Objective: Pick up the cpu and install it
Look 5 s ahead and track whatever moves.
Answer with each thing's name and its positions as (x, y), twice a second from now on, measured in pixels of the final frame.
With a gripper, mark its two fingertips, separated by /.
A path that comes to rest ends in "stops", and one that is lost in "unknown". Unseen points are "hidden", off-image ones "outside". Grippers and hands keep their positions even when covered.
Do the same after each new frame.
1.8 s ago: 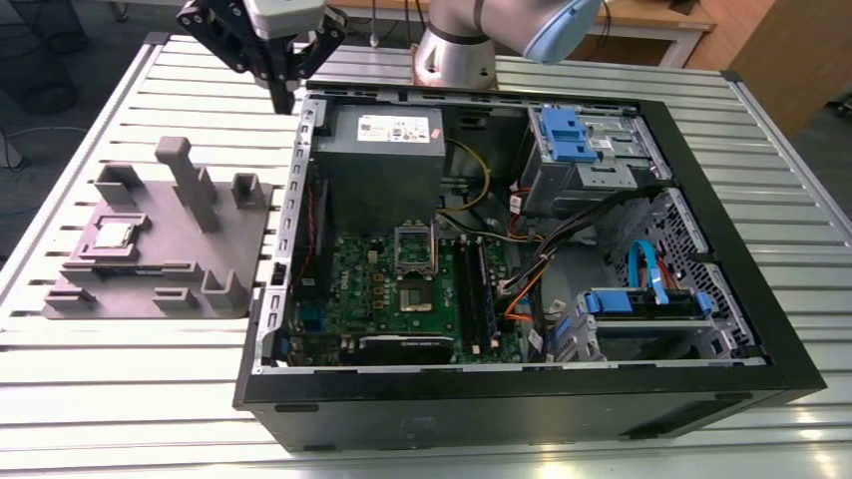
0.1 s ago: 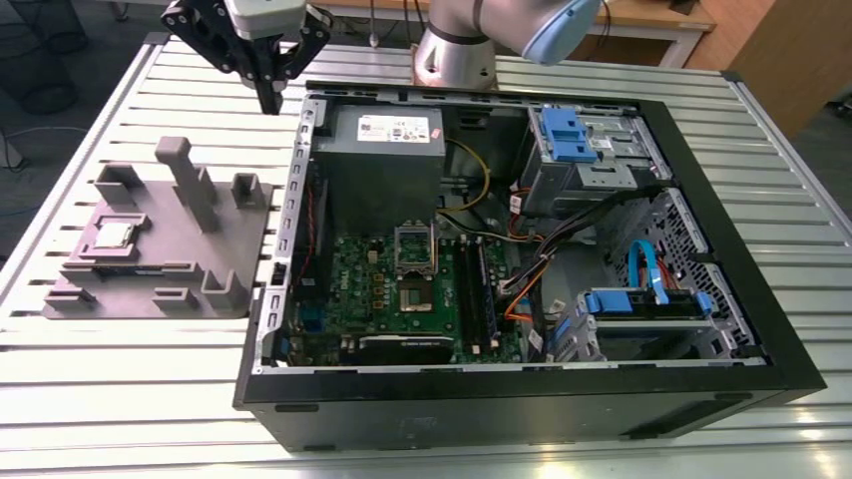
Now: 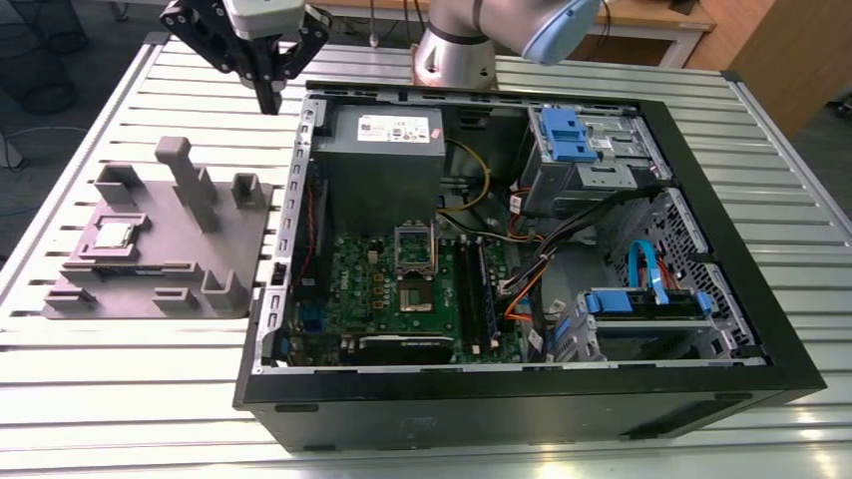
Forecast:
gripper: (277, 115)/(276, 115) (273, 115)/(272, 115) (269, 115)/(269, 115) (266, 115)/(265, 115) (263, 115)/(262, 115) (259, 116)/(259, 116) (255, 116)/(255, 116) (251, 116)/(251, 116) (247, 116)/(247, 116) stops

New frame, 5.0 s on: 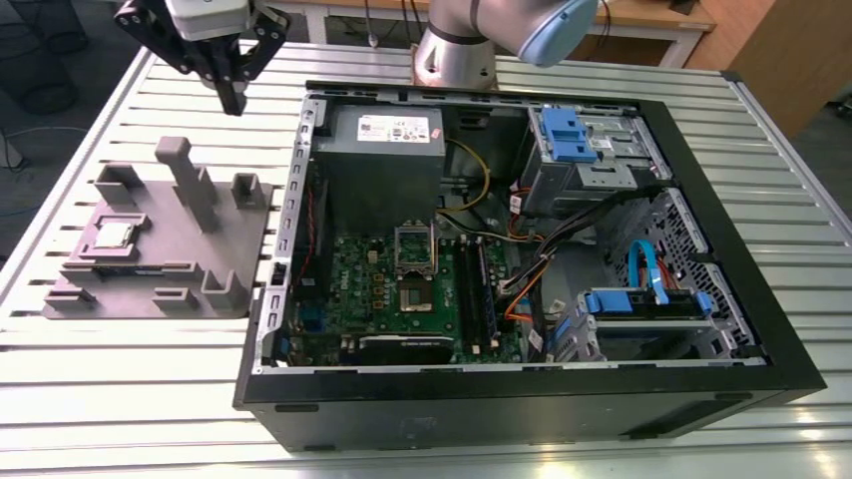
gripper: (241, 116)/(241, 116) (238, 117)/(238, 117) (235, 117)/(235, 117) (232, 117)/(232, 117) (230, 117)/(229, 117) (227, 118)/(227, 118) (225, 118)/(225, 118) (223, 118)/(223, 118) (221, 118)/(221, 118) stops

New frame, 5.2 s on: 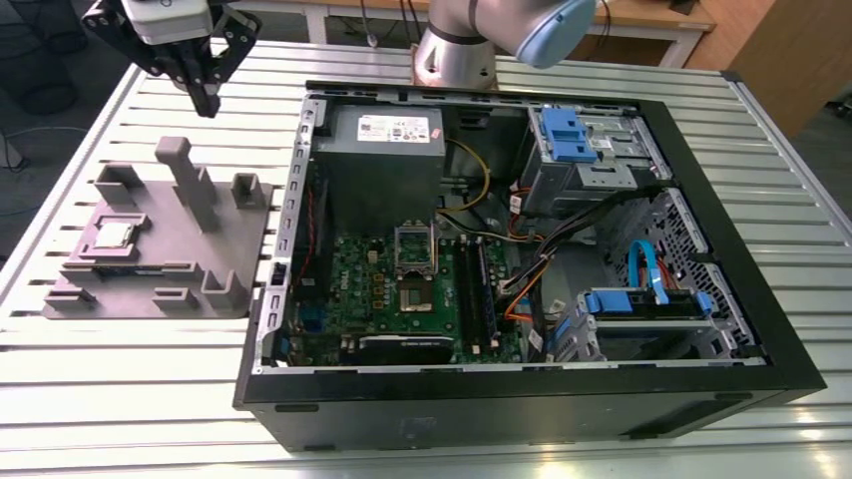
gripper: (216, 119)/(215, 119) (212, 119)/(212, 119) (208, 119)/(208, 119) (204, 120)/(204, 120) (199, 120)/(199, 120) (193, 120)/(193, 120) (188, 120)/(188, 120) (181, 120)/(181, 120) (172, 120)/(171, 120) (166, 120)/(165, 120) (164, 120)/(164, 120)

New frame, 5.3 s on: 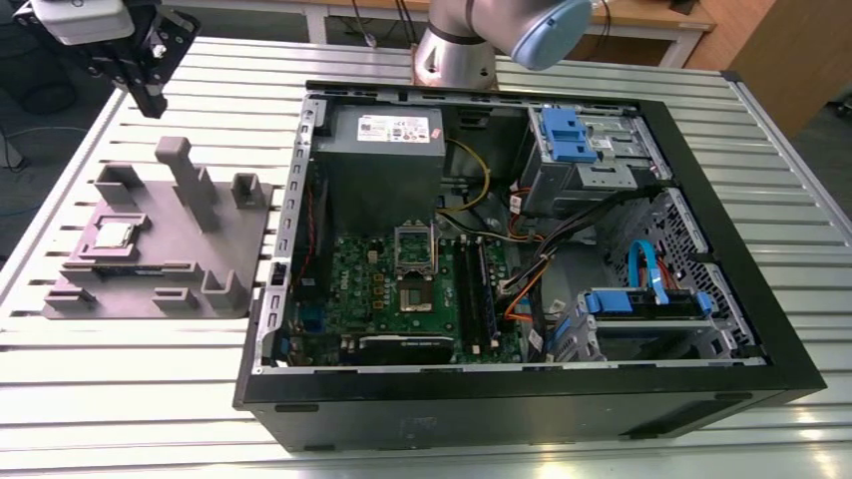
gripper: (162, 120)/(161, 120) (157, 120)/(157, 120) (154, 120)/(153, 120) (148, 120)/(148, 120) (141, 120)/(141, 120) (137, 121)/(137, 120) (133, 121)/(133, 121) (132, 121)/(132, 121) (131, 121)/(131, 121) stops

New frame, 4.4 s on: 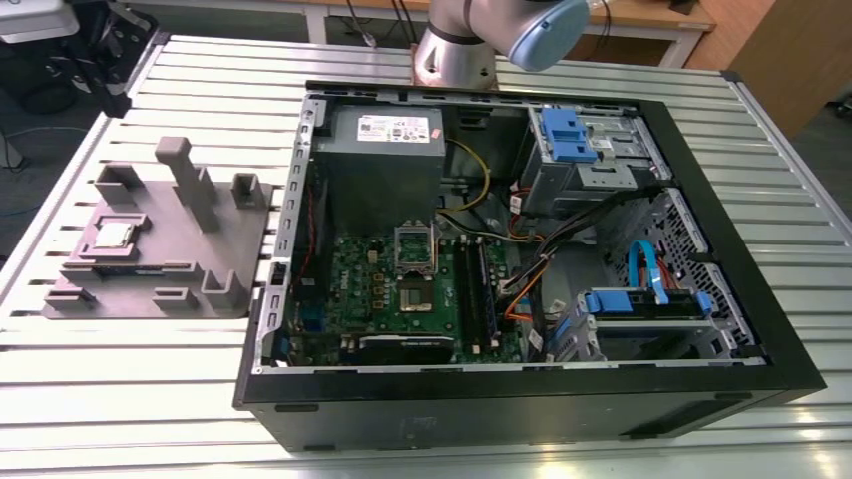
gripper: (126, 121)/(126, 121) (125, 121)/(125, 121) (124, 121)/(123, 121) (121, 121)/(120, 121) (117, 121)/(117, 121) (114, 121)/(114, 120) (111, 121)/(111, 120) (109, 121)/(109, 120) (107, 121)/(106, 120) stops

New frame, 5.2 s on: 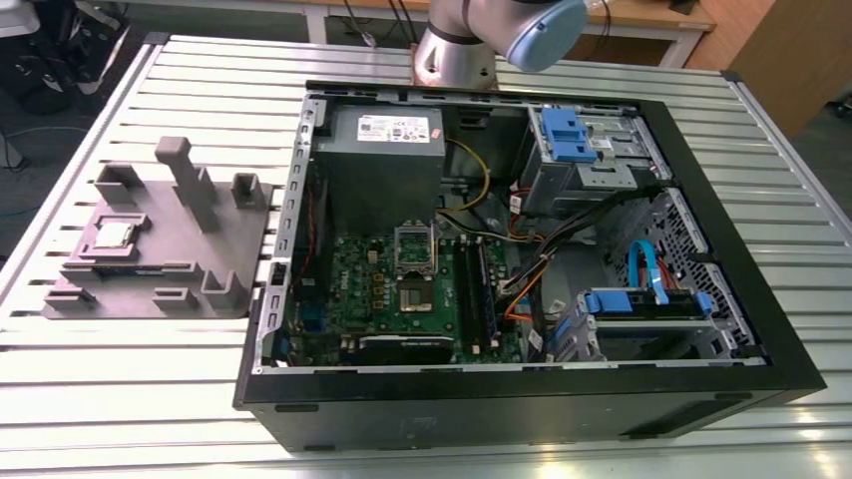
gripper: (102, 121)/(101, 121) (99, 121)/(99, 121) (97, 121)/(97, 121) (95, 121)/(95, 121) (93, 121)/(92, 121) (90, 121)/(90, 121) (88, 121)/(88, 121) (86, 121)/(85, 121) (81, 121)/(81, 121) (72, 120)/(72, 120) (62, 120)/(62, 120)

